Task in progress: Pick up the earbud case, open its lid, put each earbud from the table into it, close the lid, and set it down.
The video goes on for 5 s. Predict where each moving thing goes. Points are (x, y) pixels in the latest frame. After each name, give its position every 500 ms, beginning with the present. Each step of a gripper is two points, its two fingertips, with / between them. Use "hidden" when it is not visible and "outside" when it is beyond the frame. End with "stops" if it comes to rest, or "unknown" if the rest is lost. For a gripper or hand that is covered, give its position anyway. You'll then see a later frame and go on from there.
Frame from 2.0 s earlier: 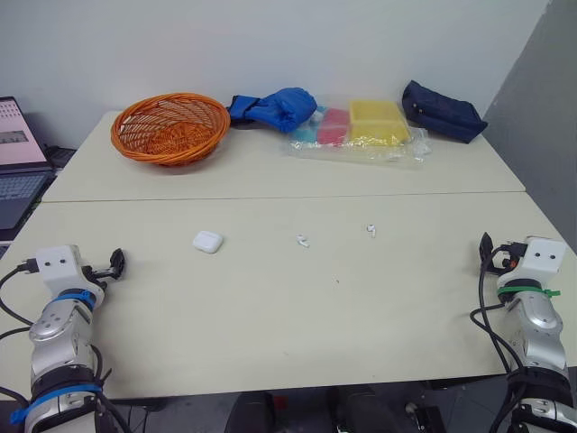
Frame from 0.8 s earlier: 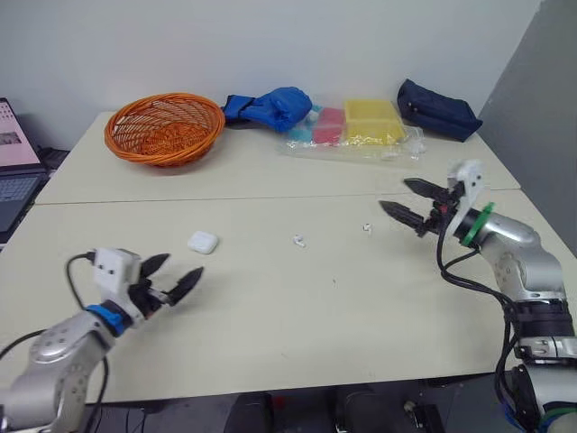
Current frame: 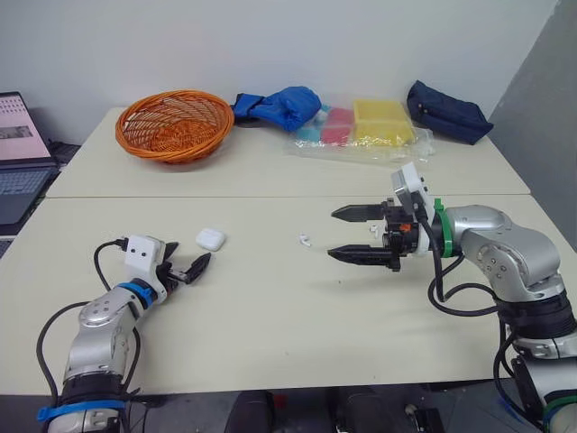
white earbud case: (210, 239) (214, 238) (215, 237) (252, 206) (315, 182) (318, 187) (321, 189) (319, 198) (318, 207) (315, 211) (308, 208)
left gripper: (179, 243)/(211, 253) (195, 236)/(224, 247) (204, 234)/(228, 241) (243, 195)/(261, 218) (314, 165)/(314, 201) (316, 172)/(315, 206) (318, 175)/(318, 207) (315, 182)/(313, 212) (313, 188)/(308, 218) (312, 194)/(307, 222) (311, 201)/(308, 217)
right gripper: (327, 252)/(331, 214) (330, 250)/(334, 213) (332, 249)/(336, 211) (325, 232)/(330, 196) (314, 198)/(325, 180) (307, 201)/(321, 186) (313, 202)/(324, 191) (313, 210)/(324, 197) (314, 218)/(323, 204) (312, 221)/(322, 206) (307, 219)/(316, 204)

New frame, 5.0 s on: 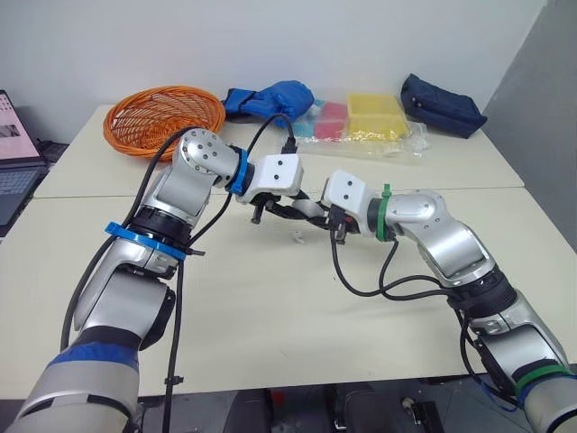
white earbud case: (308, 208) (308, 207) (308, 204) (305, 201) (305, 200) (304, 198) (284, 185) (240, 151) (220, 137) (222, 137) (231, 140)
white earbud: (299, 237) (299, 237) (299, 237) (299, 237) (299, 237) (299, 237) (299, 237) (299, 237) (297, 237) (294, 237) (318, 246)
left gripper: (311, 201)/(308, 217) (310, 201)/(308, 216) (307, 196)/(308, 213) (301, 192)/(308, 211) (300, 192)/(308, 211) (298, 193)/(306, 212) (278, 183)/(288, 198) (237, 155)/(252, 162) (220, 143)/(237, 147) (222, 143)/(239, 147) (230, 145)/(247, 151)
right gripper: (307, 219)/(316, 204) (306, 218)/(316, 202) (307, 215)/(320, 189) (307, 212)/(326, 171) (310, 204)/(331, 165) (317, 192)/(340, 155) (322, 203)/(347, 174) (304, 233)/(329, 211) (287, 243)/(309, 228) (287, 240)/(298, 232) (312, 250)/(319, 242)

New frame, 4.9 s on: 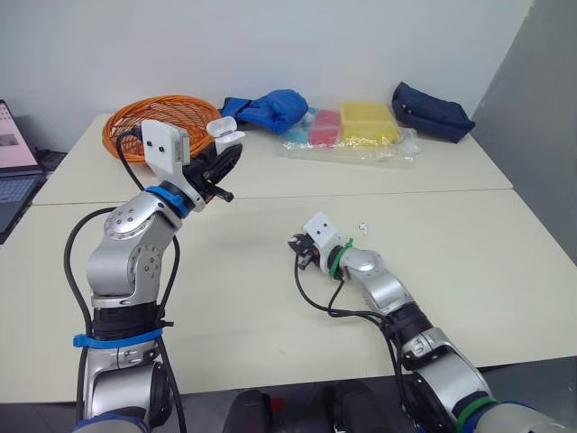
white earbud case: (225, 134) (252, 164) (267, 174) (265, 172) (266, 172) (266, 172) (266, 172) (263, 171) (265, 170) (274, 166) (281, 148)
white earbud: (294, 239) (414, 273) (460, 288) (464, 289) (470, 294) (472, 295) (471, 293) (469, 293) (447, 270) (364, 174) (332, 146)
left gripper: (225, 140)/(243, 144) (249, 167)/(264, 176) (263, 177)/(279, 185) (261, 176)/(278, 184) (262, 176)/(278, 184) (262, 176)/(279, 184) (262, 176)/(278, 184) (260, 175)/(276, 183) (261, 173)/(278, 181) (270, 170)/(287, 178) (277, 154)/(295, 160)
right gripper: (288, 243)/(297, 235) (408, 279)/(410, 268) (456, 293)/(457, 283) (461, 295)/(461, 284) (465, 309)/(465, 281) (466, 308)/(470, 286) (464, 304)/(469, 286) (463, 299)/(467, 289) (440, 277)/(442, 266) (357, 179)/(360, 166) (327, 146)/(332, 137)

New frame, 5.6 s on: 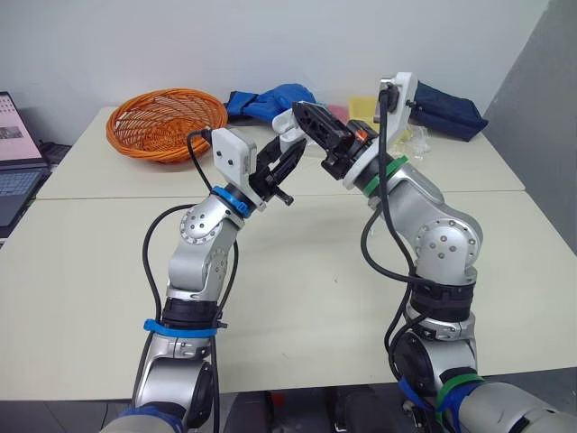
white earbud case: (290, 126) (291, 123) (292, 120) (292, 121) (291, 122) (286, 125) (279, 128) (278, 129) (279, 127) (280, 127) (287, 140)
white earbud: (293, 112) (290, 115) (288, 119) (287, 124) (287, 130) (282, 132) (276, 134) (276, 134) (277, 132) (278, 132) (285, 146)
white earbud: hidden hidden (371, 228) (371, 228) (371, 227) (372, 228) (372, 228) (371, 230) (368, 230) (363, 232) (425, 267)
left gripper: (286, 134)/(306, 139) (287, 131)/(307, 137) (288, 129)/(307, 135) (288, 130)/(307, 136) (288, 131)/(307, 137) (281, 133)/(301, 138) (274, 136)/(294, 140) (273, 136)/(294, 140) (275, 134)/(295, 138) (276, 134)/(296, 139) (282, 147)/(301, 152)
right gripper: (292, 106)/(298, 102) (289, 108)/(295, 105) (285, 110)/(293, 108) (284, 111)/(293, 111) (283, 113)/(292, 114) (309, 152)/(331, 148) (343, 201)/(380, 190) (351, 225)/(384, 216) (360, 236)/(375, 227) (357, 236)/(367, 230) (420, 273)/(422, 262)

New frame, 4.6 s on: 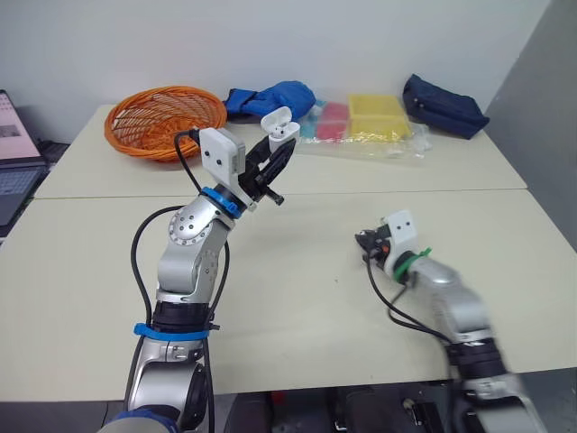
white earbud case: (280, 127) (289, 143) (292, 149) (292, 148) (293, 148) (292, 151) (292, 151) (291, 147) (289, 142) (297, 145) (307, 151)
white earbud: (279, 133) (286, 148) (289, 154) (290, 154) (290, 153) (290, 157) (290, 156) (289, 153) (286, 147) (294, 150) (303, 156)
white earbud: (362, 233) (440, 274) (480, 292) (494, 295) (509, 299) (510, 299) (512, 300) (462, 245) (377, 154) (346, 136) (330, 137)
left gripper: (276, 134)/(296, 139) (283, 150)/(303, 155) (286, 156)/(305, 161) (287, 155)/(306, 160) (288, 155)/(307, 160) (287, 158)/(307, 162) (287, 158)/(307, 162) (285, 155)/(306, 159) (283, 149)/(303, 153) (292, 152)/(311, 157) (302, 157)/(321, 163)
right gripper: (355, 235)/(365, 231) (436, 280)/(437, 270) (475, 300)/(472, 285) (489, 308)/(484, 286) (502, 315)/(496, 287) (504, 312)/(499, 291) (507, 311)/(502, 294) (456, 254)/(456, 240) (370, 160)/(377, 149) (340, 140)/(350, 132) (325, 139)/(335, 133)

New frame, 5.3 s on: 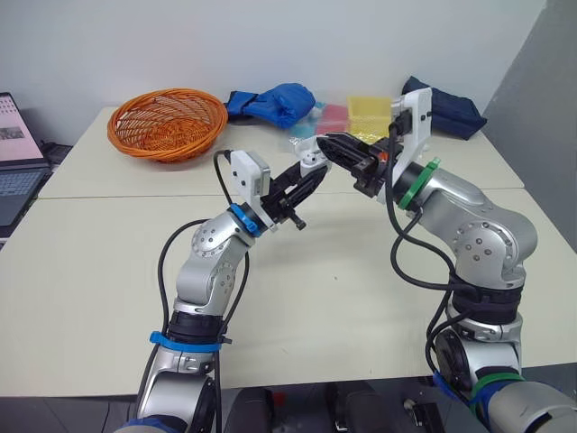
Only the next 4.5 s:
white earbud case: (313, 154) (316, 155) (316, 155) (318, 153) (328, 160) (334, 165) (338, 170) (334, 171) (328, 171) (321, 171)
white earbud: (309, 159) (312, 160) (312, 160) (314, 157) (323, 164) (330, 169) hidden hidden hidden hidden
white earbud: (320, 138) (325, 142) (325, 149) (328, 150) (338, 159) (344, 164) hidden hidden hidden hidden
left gripper: (308, 160)/(327, 167) (310, 161)/(330, 168) (310, 161)/(330, 168) (312, 159)/(331, 166) (321, 165)/(340, 174) (327, 169)/(346, 179) (330, 170)/(349, 180) (325, 170)/(344, 180) (319, 169)/(337, 179) (312, 169)/(330, 178)
right gripper: (316, 139)/(326, 133) (321, 143)/(330, 135) (319, 151)/(332, 142) (338, 139)/(354, 127) (350, 122)/(357, 117) (341, 139)/(346, 135) (332, 144)/(337, 139) (334, 155)/(340, 145) (338, 170)/(346, 153) (342, 185)/(352, 161)

